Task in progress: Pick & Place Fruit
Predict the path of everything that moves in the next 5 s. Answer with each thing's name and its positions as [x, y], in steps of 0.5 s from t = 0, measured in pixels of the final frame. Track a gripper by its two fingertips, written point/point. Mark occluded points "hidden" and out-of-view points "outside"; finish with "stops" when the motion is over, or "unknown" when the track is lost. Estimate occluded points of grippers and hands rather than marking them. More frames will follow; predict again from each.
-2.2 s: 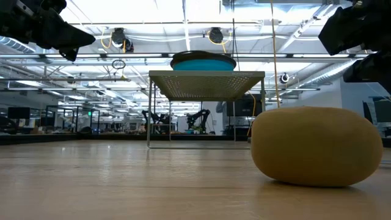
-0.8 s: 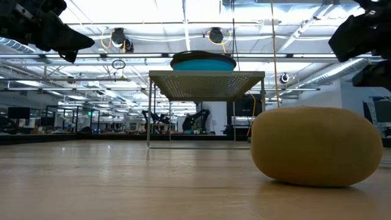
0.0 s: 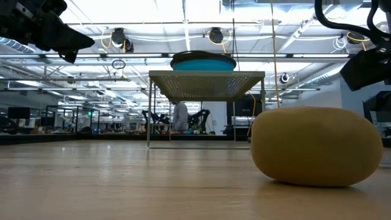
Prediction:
small red fruit: hidden hidden hidden hidden [390, 111] [320, 69] [270, 42] [230, 21] [189, 0] hidden hidden
robot's right gripper: outside outside outside outside outside [335, 72]/[325, 83] [238, 40]/[232, 47] outside outside outside outside

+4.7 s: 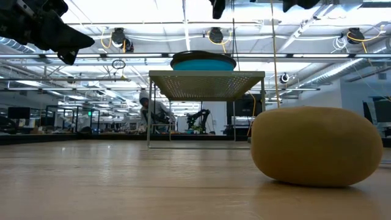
small red fruit: hidden hidden hidden hidden [197, 1] [207, 11] [212, 20] [215, 27] [213, 41] [211, 50] [212, 51]
robot's right gripper: outside outside outside outside outside [202, 7]/[202, 11] [211, 19]/[213, 22] [211, 25]/[212, 27] [208, 44]/[209, 46] [208, 49]/[209, 52] [210, 52]/[210, 55]

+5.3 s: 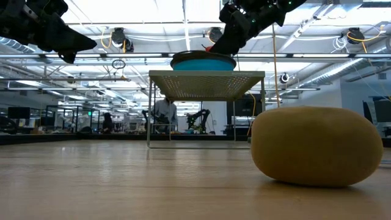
robot's left gripper: [97, 45]/[96, 44] [97, 45]/[96, 44] [97, 45]/[96, 44] [97, 45]/[96, 44] [97, 45]/[96, 44] [99, 32]/[98, 31] [112, 32]/[112, 30] [136, 3]/[135, 1] outside outside outside
robot's right gripper: [210, 51]/[210, 54] [210, 51]/[210, 54] [213, 30]/[212, 32] [220, 3]/[220, 3] outside outside outside outside outside outside [334, 4]/[334, 4]

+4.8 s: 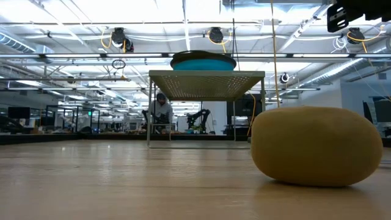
robot's left gripper: outside outside outside outside outside [295, 10]/outside outside outside [302, 12]/outside [296, 17]/outside [296, 53]/outside
robot's right gripper: outside [324, 13]/[324, 13] [320, 34]/[320, 34] stops

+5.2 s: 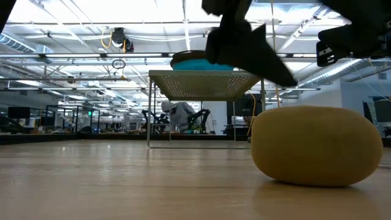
brown kiwi fruit: [317, 147] [317, 147] [313, 146] [310, 145] [307, 144] [305, 124] [306, 61] hidden hidden hidden hidden
robot's left gripper: [295, 79]/[369, 16] [298, 115]/[379, 71] [293, 165]/[378, 154] [286, 162]/[356, 162] [293, 162]/[335, 162] [292, 155]/[334, 149] [299, 85]/[337, 48] outside outside outside outside

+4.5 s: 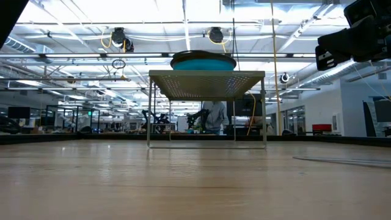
brown kiwi fruit: hidden hidden hidden hidden [204, 9] [199, 25] [196, 33] hidden hidden hidden hidden
robot's left gripper: outside outside outside outside [202, 16]/[213, 13] [198, 35]/[207, 32] [197, 42]/[205, 39] [203, 62]/[210, 61] [199, 67]/[206, 67] [196, 71]/[203, 70] [197, 72]/[204, 71]

